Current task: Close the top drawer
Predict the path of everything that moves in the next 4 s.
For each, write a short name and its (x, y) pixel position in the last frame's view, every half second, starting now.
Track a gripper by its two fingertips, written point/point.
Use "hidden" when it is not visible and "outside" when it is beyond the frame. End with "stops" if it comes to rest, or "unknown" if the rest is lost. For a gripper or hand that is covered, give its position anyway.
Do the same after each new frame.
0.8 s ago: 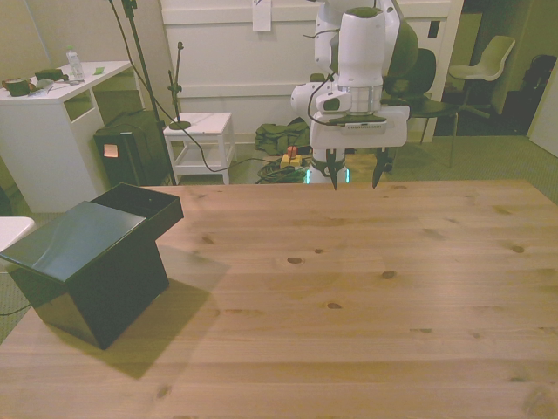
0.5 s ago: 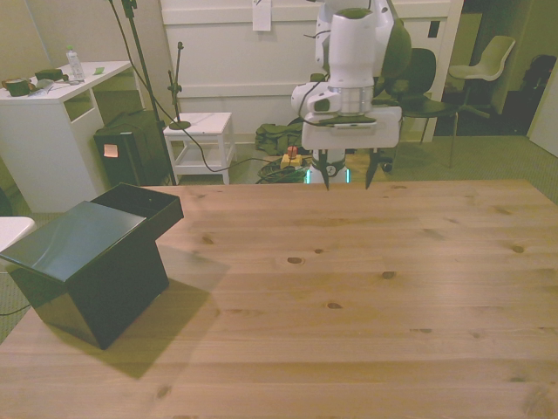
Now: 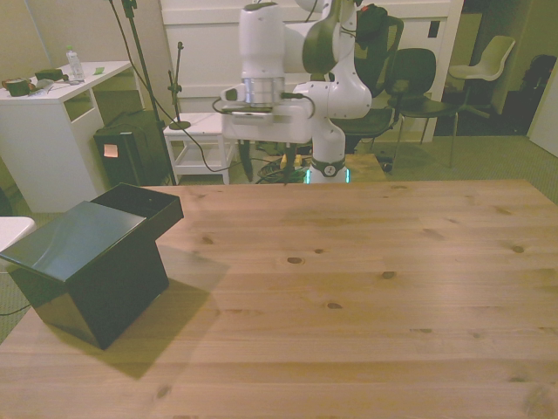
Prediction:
black top drawer: (118, 223) (118, 223) (118, 223) (118, 223) (118, 223) (112, 227) (98, 236) (84, 246) (79, 249)
gripper: (249, 179)/(281, 182) (188, 187)/(217, 194) (168, 196)/(197, 206) (174, 201)/(195, 208) (177, 206)/(184, 208) (173, 206)/(173, 206) (155, 213)/(155, 213) (140, 223)/(140, 223) (145, 225)/(145, 225)

